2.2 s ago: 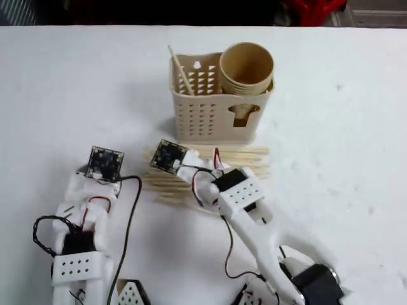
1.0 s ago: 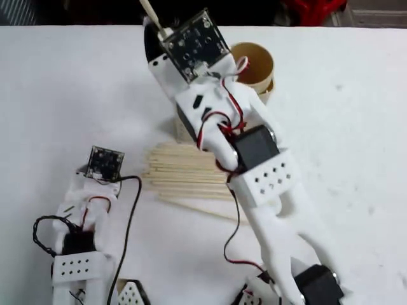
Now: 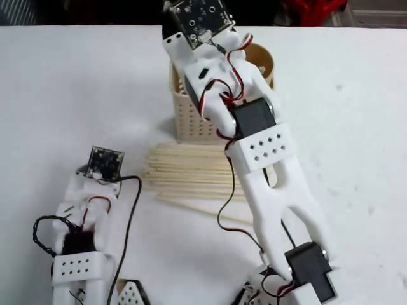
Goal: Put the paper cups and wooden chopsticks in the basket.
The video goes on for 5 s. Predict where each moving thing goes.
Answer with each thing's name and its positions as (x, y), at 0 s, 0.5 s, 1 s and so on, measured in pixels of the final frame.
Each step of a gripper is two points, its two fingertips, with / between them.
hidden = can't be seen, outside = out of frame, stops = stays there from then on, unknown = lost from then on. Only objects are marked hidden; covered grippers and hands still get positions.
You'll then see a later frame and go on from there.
wooden chopstick: (182, 54) (188, 81) stops
wooden chopstick: (215, 214) (215, 214) (215, 214) (215, 214) (215, 214) (215, 214) (215, 214) (215, 214) (215, 214) (215, 214) (215, 204)
left gripper: (97, 181)/(103, 182) (97, 181)/(103, 182) (97, 181)/(103, 182) (99, 179)/(105, 181) (121, 184)/(126, 188) (150, 183)/(155, 191) (176, 176)/(180, 188) (202, 168)/(205, 184) (206, 178)/(207, 195) (204, 193)/(204, 210) (206, 198)/(205, 205)
right gripper: (167, 14)/(180, 10) (205, 95)/(216, 88) (222, 172)/(233, 164) (249, 209)/(258, 202) (272, 212)/(282, 206) (283, 211)/(292, 207) (288, 212)/(298, 208) (293, 212)/(303, 209) stops

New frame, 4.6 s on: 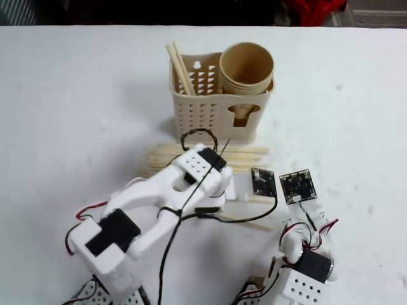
wooden chopstick: (215, 214) (215, 202) (207, 191) (210, 132) (210, 77) (193, 42) (192, 53) (193, 78) stops
left gripper: (203, 196)/(203, 213) (206, 198)/(206, 203) (200, 189)/(201, 193) (203, 136)/(205, 139) (202, 81)/(206, 84) (190, 24)/(195, 25) (187, 35)/(197, 37) (188, 62)/(204, 66) (200, 129)/(212, 138) (205, 162)/(214, 173) (204, 170)/(213, 182)

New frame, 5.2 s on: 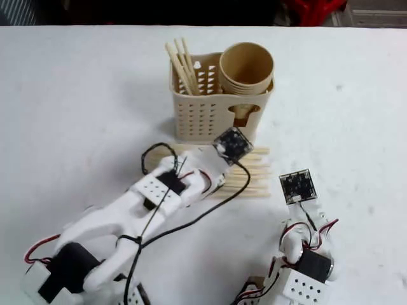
wooden chopstick: (209, 189) (209, 189) (209, 189) (209, 189) (209, 188) (207, 184) (203, 163) (202, 108) (200, 39) (189, 23) (194, 35)
left gripper: (204, 172)/(213, 184) (202, 173)/(211, 187) (203, 179)/(209, 192) (202, 182)/(206, 194) (202, 185)/(205, 194) (203, 182)/(204, 187) (200, 162)/(202, 166) (202, 99)/(206, 103) (201, 18)/(207, 20) (185, 0)/(192, 0) (184, 4)/(192, 5)

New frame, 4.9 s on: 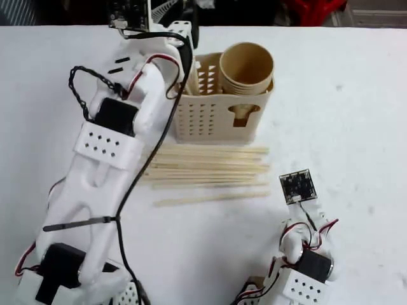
wooden chopstick: (189, 24) (213, 76) (214, 79) stops
left gripper: (185, 0)/(192, 0) (178, 22)/(193, 24) (175, 100)/(187, 106) (173, 148)/(184, 156) (174, 149)/(184, 157) (174, 149)/(185, 157) (174, 149)/(185, 157) (174, 149)/(185, 157) (177, 153)/(187, 161) (189, 171)/(196, 182) (200, 191)/(204, 204)

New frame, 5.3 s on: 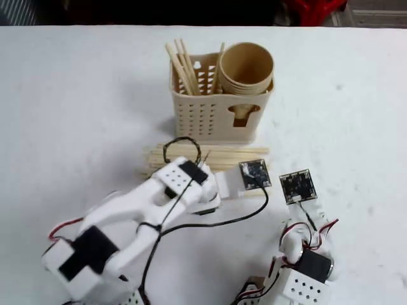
wooden chopstick: (212, 199) (212, 199) (210, 196) (211, 174) (203, 105) (195, 37) (200, 40) (206, 65) (209, 84) stops
left gripper: (200, 193)/(203, 206) (202, 193)/(203, 205) (202, 195)/(203, 200) (201, 175)/(203, 180) (197, 95)/(201, 98) (192, 15)/(198, 17) (198, 17)/(205, 19) (199, 18)/(208, 21) (203, 65)/(213, 71) (203, 143)/(210, 154) (199, 178)/(203, 190)

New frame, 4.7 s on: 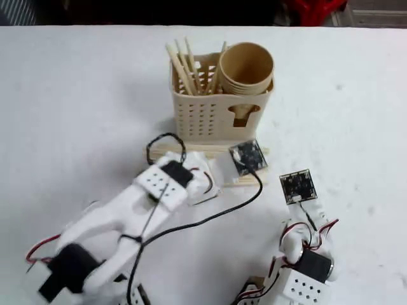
wooden chopstick: (210, 185) (210, 185) (209, 187) (209, 187) (209, 187) (205, 183) (205, 151) (193, 64) (195, 48) (197, 32) (198, 22)
left gripper: (201, 174)/(206, 187) (197, 180)/(200, 192) (200, 182)/(202, 191) (199, 184)/(200, 190) (201, 185)/(202, 190) (198, 182)/(199, 186) (199, 151)/(202, 156) (190, 60)/(196, 64) (192, 37)/(198, 39) (195, 14)/(201, 15) (196, 0)/(202, 0)

